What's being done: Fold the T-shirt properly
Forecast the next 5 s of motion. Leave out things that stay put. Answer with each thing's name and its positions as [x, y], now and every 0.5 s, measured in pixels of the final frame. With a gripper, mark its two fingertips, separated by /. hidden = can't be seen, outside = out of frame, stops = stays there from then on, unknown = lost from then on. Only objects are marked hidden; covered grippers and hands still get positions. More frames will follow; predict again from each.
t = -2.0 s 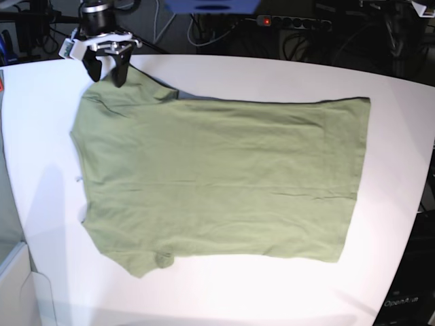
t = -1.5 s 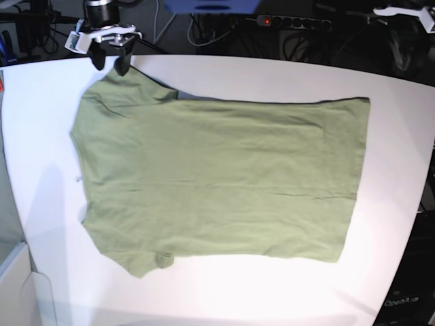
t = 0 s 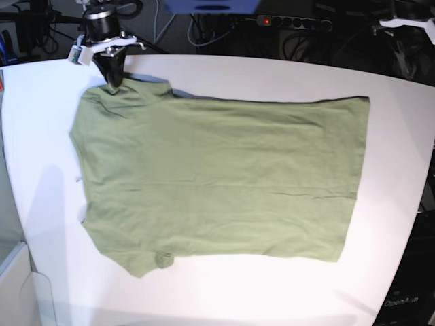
green T-shirt: [212, 176] [212, 176] [212, 176] [212, 176] [212, 176] [212, 176] [213, 181] [214, 189] [214, 198] [215, 203] [215, 205]
robot's left gripper: [421, 75]/[404, 77] [408, 78]/[388, 80] [392, 97]/[374, 100] [378, 107]/[361, 110] [367, 114]/[355, 116] [361, 112]/[360, 112] [358, 120]/[356, 120] [366, 148]/[364, 149] [364, 178]/[363, 178] [361, 190]/[359, 191] [365, 202]/[364, 203]
robot's right gripper: [116, 88]/[114, 87] [119, 89]/[117, 88] [119, 88]/[118, 88] [118, 88]/[116, 88] [118, 88]/[116, 88] [117, 89]/[115, 89] [114, 108]/[112, 108] [121, 144]/[119, 144] [115, 192]/[113, 192] [111, 203]/[109, 203] [107, 217]/[105, 217]

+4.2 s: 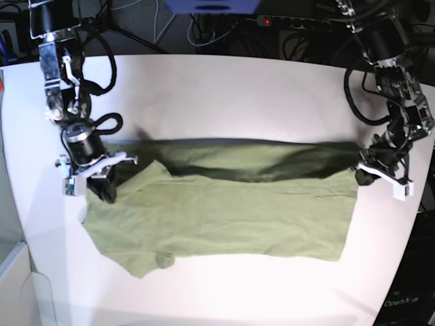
green T-shirt: [215, 201] [215, 204] [215, 206] [215, 206] [215, 206] [215, 206] [215, 206] [222, 208] stops
robot's left gripper: [362, 184]/[360, 184] [365, 201]/[364, 201] [364, 201]/[363, 201] [392, 190]/[372, 201] [375, 188]/[372, 190] [353, 195]/[352, 195] [347, 181]/[346, 181] [347, 171]/[345, 171] [351, 167]/[350, 168] [356, 167]/[354, 168] [356, 166]/[355, 166]
robot's right gripper: [113, 202]/[111, 202] [110, 206]/[108, 206] [108, 215]/[106, 215] [147, 203]/[122, 206] [124, 195]/[116, 196] [96, 191]/[95, 191] [107, 183]/[106, 183] [147, 217]/[146, 217] [137, 213]/[136, 214] [123, 196]/[122, 196] [144, 224]/[143, 224]

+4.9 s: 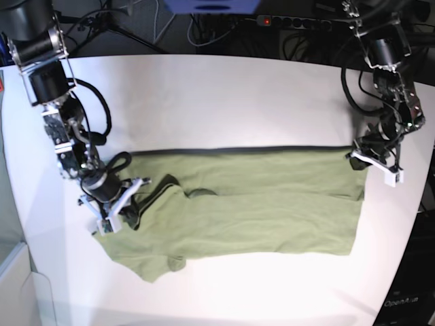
green T-shirt: [222, 205] [222, 203] [224, 202] [224, 193] [224, 184] [223, 162] [222, 142] [221, 139] [221, 134] [226, 130] [226, 130]
robot's left gripper: [356, 167]/[355, 167] [360, 161]/[358, 162] [362, 160]/[361, 160] [363, 159]/[362, 159] [370, 150]/[369, 150] [366, 129]/[365, 129] [363, 96]/[361, 96] [363, 91]/[361, 91] [366, 91]/[365, 91] [371, 84]/[369, 84] [369, 94]/[368, 94]
robot's right gripper: [137, 216]/[136, 216] [166, 222]/[165, 223] [118, 214]/[117, 214] [108, 182]/[108, 182] [103, 147]/[102, 148] [101, 113]/[101, 113] [101, 93]/[100, 94] [93, 94]/[93, 94] [89, 95]/[88, 96] [87, 107]/[86, 107] [84, 113]/[83, 113]

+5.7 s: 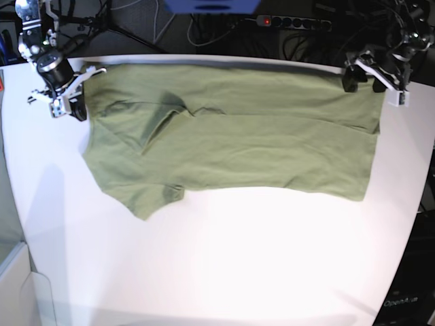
green T-shirt: [226, 130] [236, 126] stops
robot's left gripper: [376, 88]/[350, 87] [380, 89]/[357, 88] [384, 114]/[359, 111] [402, 115]/[377, 115] [404, 112]/[379, 112] [404, 113]/[380, 112] [404, 113]/[380, 113] [412, 140]/[385, 141] [409, 176]/[382, 184] [378, 191]/[351, 196] [373, 193]/[347, 198]
robot's right gripper: [83, 123]/[82, 123] [82, 149]/[81, 150] [90, 163]/[89, 163] [115, 202]/[104, 209] [142, 211]/[128, 219] [163, 211]/[149, 218] [160, 214]/[159, 214] [160, 209]/[159, 210] [159, 209]/[159, 210] [153, 209]/[153, 209] [152, 209]/[151, 209]

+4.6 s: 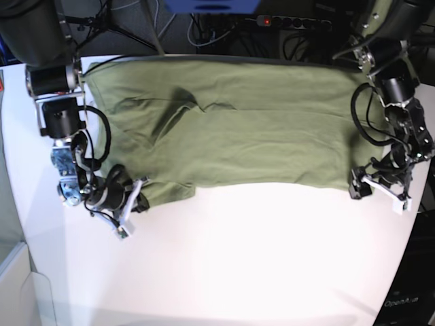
green T-shirt: [236, 126] [236, 126] [236, 126] [236, 126] [236, 125] [236, 120] [236, 107] [235, 103] [235, 99] [234, 94] [232, 92]
robot's left gripper: [379, 190]/[352, 196] [372, 192]/[345, 197] [364, 188]/[355, 190] [361, 191]/[360, 191] [367, 190]/[365, 190] [367, 169]/[366, 169] [386, 153]/[385, 153] [382, 135]/[381, 136] [371, 128]/[370, 128] [394, 117]/[392, 117] [395, 109]/[394, 109]
robot's right gripper: [151, 209]/[150, 209] [152, 209]/[151, 209] [152, 208]/[151, 208] [152, 206]/[152, 206] [150, 192]/[149, 193] [130, 175]/[129, 176] [126, 127]/[125, 128] [135, 98]/[134, 99] [139, 73]/[138, 73] [141, 66]/[140, 66] [150, 55]/[149, 56]

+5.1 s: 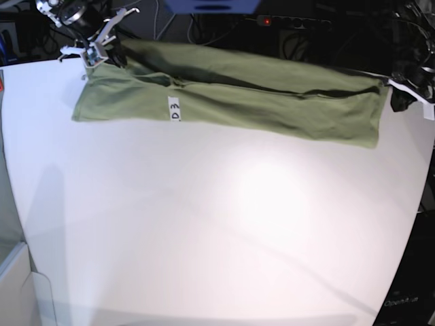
robot's left gripper: [395, 110]/[393, 110] [395, 109]/[394, 110] [391, 102]/[390, 102] [391, 103]/[390, 103] [392, 109]/[390, 109] [392, 111]/[391, 111] [392, 112]/[391, 112] [393, 112]/[391, 112] [394, 118]/[392, 118] stops
robot's right gripper: [150, 48]/[149, 49] [155, 34]/[154, 34] [149, 43]/[139, 51] [144, 51]/[134, 59] [137, 47]/[127, 55] [126, 55]/[116, 63] [111, 89]/[111, 89] [110, 107]/[109, 107] [111, 93]/[110, 93] [118, 92]/[118, 92] [121, 117]/[120, 117]

